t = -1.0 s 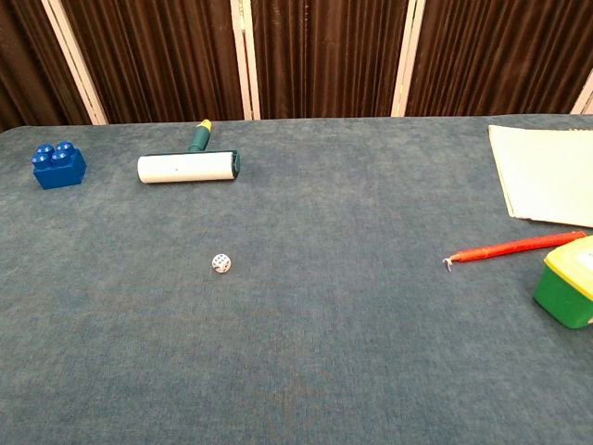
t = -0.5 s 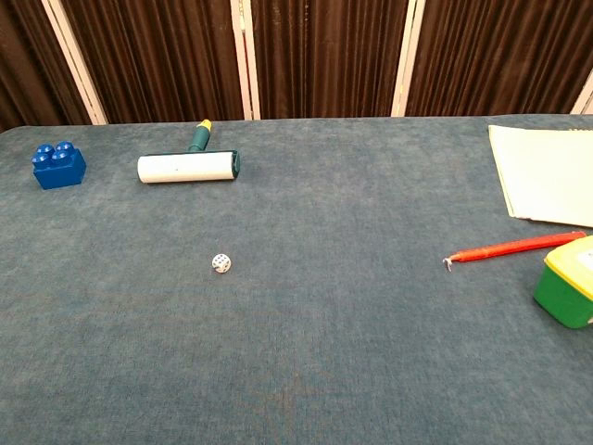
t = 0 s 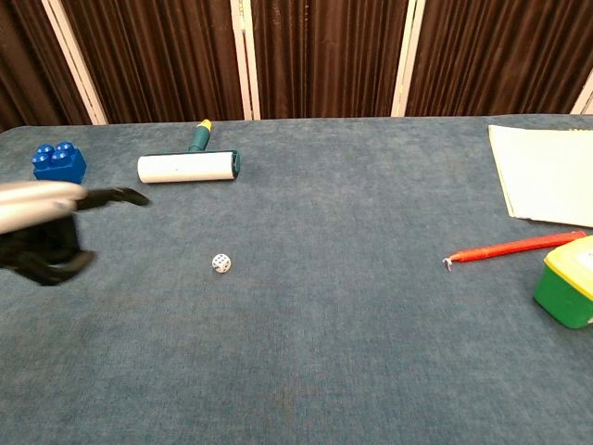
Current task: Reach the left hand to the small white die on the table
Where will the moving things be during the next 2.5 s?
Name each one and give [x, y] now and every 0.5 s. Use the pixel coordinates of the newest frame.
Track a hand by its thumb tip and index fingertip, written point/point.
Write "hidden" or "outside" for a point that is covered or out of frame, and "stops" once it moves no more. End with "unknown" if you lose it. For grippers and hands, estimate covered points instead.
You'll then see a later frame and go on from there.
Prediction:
left robot hand: [94, 254]/[148, 203] [171, 277]/[218, 234] [179, 295]/[224, 252] [172, 310]/[218, 264] [136, 293]/[181, 234] [76, 225]/[113, 135]

